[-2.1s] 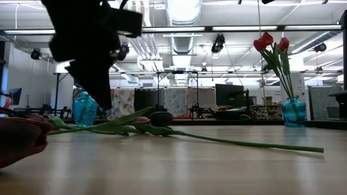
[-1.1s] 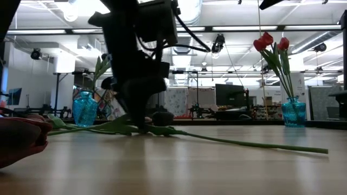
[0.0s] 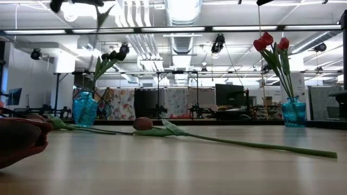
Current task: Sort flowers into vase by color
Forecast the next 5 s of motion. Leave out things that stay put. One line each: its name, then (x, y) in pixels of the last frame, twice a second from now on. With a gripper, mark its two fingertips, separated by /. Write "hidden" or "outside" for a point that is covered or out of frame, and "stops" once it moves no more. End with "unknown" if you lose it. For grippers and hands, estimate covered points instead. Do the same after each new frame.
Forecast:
black tulip: (100, 23) (84, 18) (96, 29) (105, 41) (101, 42) (100, 41) (101, 42) (101, 35) (99, 38) (103, 29) (117, 65)
robot's left gripper: (102, 4)/(102, 4) outside (104, 10)/(104, 10) (107, 21)/(107, 21) (99, 18)/(99, 18) (106, 20)/(106, 20) (106, 24)/(106, 24) (105, 5)/(105, 5) (104, 14)/(104, 14) (111, 2)/(111, 2) outside
robot's right gripper: (261, 3)/(258, 10) (259, 2)/(258, 11) (257, 1)/(258, 11) (257, 4)/(258, 14) (257, 4)/(259, 15) (255, 2)/(258, 14) outside/(256, 12) (251, 1)/(254, 13) outside/(253, 11) outside outside

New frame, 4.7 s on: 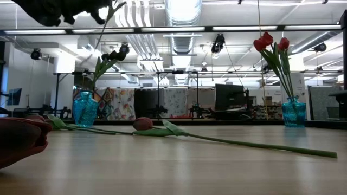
black tulip: (107, 21) (123, 94) (130, 123) (131, 123) (132, 123) (123, 98) (108, 58) (96, 28) (98, 35) (92, 53) (91, 69)
red tulip: (75, 126) (75, 126) (76, 126) (78, 126) (80, 127) (84, 127) (88, 127) (91, 128) stops
robot's left gripper: outside outside (128, 82)/(128, 82) (128, 120)/(127, 123) (136, 133)/(136, 134) (161, 68)/(161, 68) (125, 21)/(125, 21) (100, 18)/(100, 18) (102, 26)/(102, 26) (94, 48)/(94, 48) (91, 61)/(92, 61)
robot's right gripper: outside outside outside outside/(218, 4) outside/(222, 6) outside outside outside outside stops

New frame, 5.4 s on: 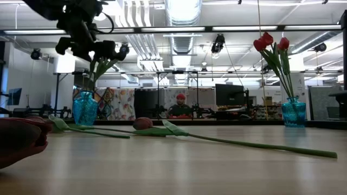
black tulip: (91, 73) (82, 78) stops
red tulip: (207, 138) (207, 138) (207, 138) (207, 138) (207, 138) (207, 138) (207, 138) (207, 138) (205, 138) (203, 111) (236, 18)
red tulip: (91, 128) (91, 128) (91, 128) (91, 128) (91, 128) (91, 128) (91, 128) (91, 128) (91, 128) (106, 121) (125, 129)
robot's left gripper: (91, 60)/(99, 61) (84, 53)/(94, 54) (101, 44)/(109, 41) (102, 40)/(106, 29) (73, 43)/(80, 25) outside (29, 29)/(28, 15) (20, 34)/(16, 23) (40, 27)/(39, 19) (5, 19)/(1, 12) outside
robot's right gripper: outside outside outside outside/(215, 4) outside/(211, 11) (201, 31)/(209, 48) (163, 100)/(180, 105) (143, 129)/(156, 126) (149, 142)/(155, 141) (162, 118)/(163, 118) (205, 39)/(205, 39)

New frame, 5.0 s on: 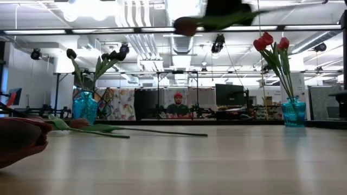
red tulip: (236, 18) (256, 22) (301, 26) (277, 2) hidden hidden hidden hidden hidden hidden hidden
robot's left gripper: outside (54, 7)/outside (82, 20)/(89, 1) outside outside outside outside outside outside outside outside
robot's right gripper: (205, 39)/(205, 39) (235, 40)/(235, 40) (278, 53)/(278, 54) (270, 11)/(271, 11) outside outside outside outside outside outside outside

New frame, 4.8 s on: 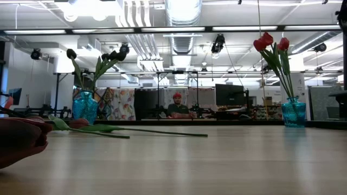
red tulip: (125, 129) (125, 129) (125, 129) (125, 129) (125, 129) (125, 129) (125, 129) (125, 129) (119, 126) (188, 88) (261, 99)
robot's left gripper: outside outside outside outside (121, 57)/(138, 43) (97, 111)/(117, 106) (84, 113)/(101, 112) (85, 126)/(101, 126) (95, 131)/(97, 131) (177, 75)/(177, 75) (234, 95)/(234, 95)

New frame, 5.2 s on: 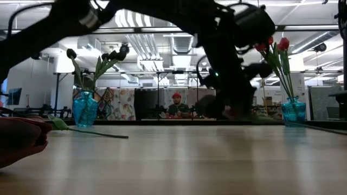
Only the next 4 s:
red tulip: (277, 122) (274, 130) (274, 131) (274, 131) (270, 103) (264, 69) (260, 41) hidden hidden
robot's left gripper: (245, 116)/(245, 116) (239, 126)/(246, 122) (218, 29)/(234, 17) outside outside outside outside outside outside
robot's right gripper: outside outside outside/(316, 17) (262, 55)/(275, 64) (237, 126)/(250, 126) (242, 138)/(243, 138) (222, 13)/(222, 14) outside outside

